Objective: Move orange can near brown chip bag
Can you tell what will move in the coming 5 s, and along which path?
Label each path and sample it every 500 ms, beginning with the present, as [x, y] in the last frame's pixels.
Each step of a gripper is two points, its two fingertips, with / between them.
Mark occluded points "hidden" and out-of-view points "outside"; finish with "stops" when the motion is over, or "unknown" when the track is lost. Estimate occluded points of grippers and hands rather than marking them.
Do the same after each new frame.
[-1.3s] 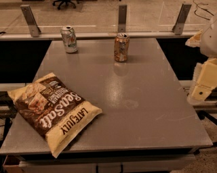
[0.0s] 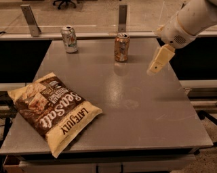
orange soda can: [121, 47] [121, 47] [121, 47] [121, 47] [119, 48] [115, 46] [106, 51] [96, 61] [90, 70] [88, 77] [86, 80]
robot gripper with yellow fingers: [150, 73]/[155, 32] [134, 64]/[145, 31] [122, 58]/[134, 32] [113, 54]/[123, 34] [111, 49]/[115, 39] [108, 46]/[111, 35] [99, 51]/[102, 40] [89, 61]/[91, 49] [84, 71]/[85, 58] [81, 79]/[82, 64] [84, 87]/[80, 67]

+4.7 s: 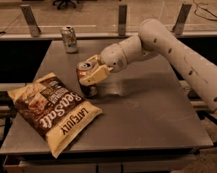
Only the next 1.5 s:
robot gripper with yellow fingers: [81, 81]/[81, 67] [86, 90]/[80, 67] [94, 95]/[82, 62] [110, 83]/[103, 53]

